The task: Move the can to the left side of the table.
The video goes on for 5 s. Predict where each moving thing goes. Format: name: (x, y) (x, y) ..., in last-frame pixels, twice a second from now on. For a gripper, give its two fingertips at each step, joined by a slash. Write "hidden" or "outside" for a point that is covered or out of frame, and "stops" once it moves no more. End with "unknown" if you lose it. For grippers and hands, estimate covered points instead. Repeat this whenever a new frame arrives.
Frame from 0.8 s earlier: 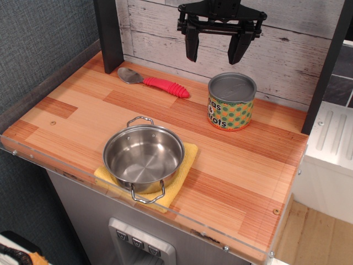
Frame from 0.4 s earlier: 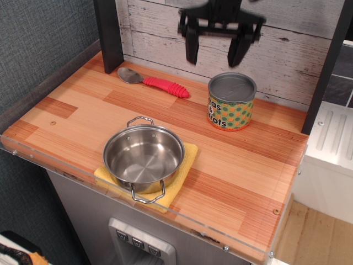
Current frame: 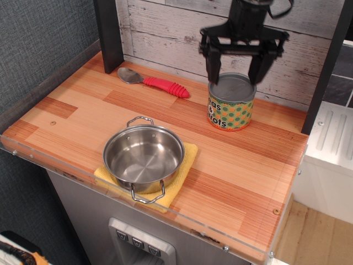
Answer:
peas and carrots can: (231, 102) (231, 102) (231, 102) (231, 102) (231, 102) (225, 102) (216, 102) (205, 102) (189, 104) (177, 105) (161, 103)
black robot gripper: (213, 83)/(254, 84) (230, 95)/(264, 89) (247, 107)/(274, 94) (263, 119)/(284, 99) (258, 121)/(275, 101) (248, 123)/(262, 102) (238, 124)/(250, 102) (225, 121)/(238, 100) (210, 118)/(222, 97) (196, 116)/(209, 94) (178, 113)/(192, 92)

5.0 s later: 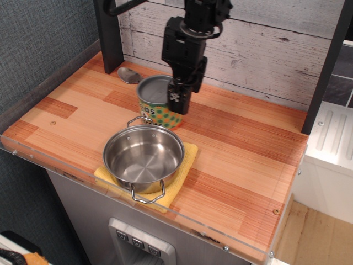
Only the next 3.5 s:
peas and carrots can: (161, 103) (139, 103) (117, 102) (98, 103) (80, 104) (63, 105) stops
black robot gripper: (178, 113)/(192, 92) (157, 114)/(171, 93) (136, 116)/(150, 95) (116, 118)/(129, 97) (98, 124)/(111, 102) (82, 128)/(96, 105) (98, 116)/(114, 94) (129, 100)/(152, 80)

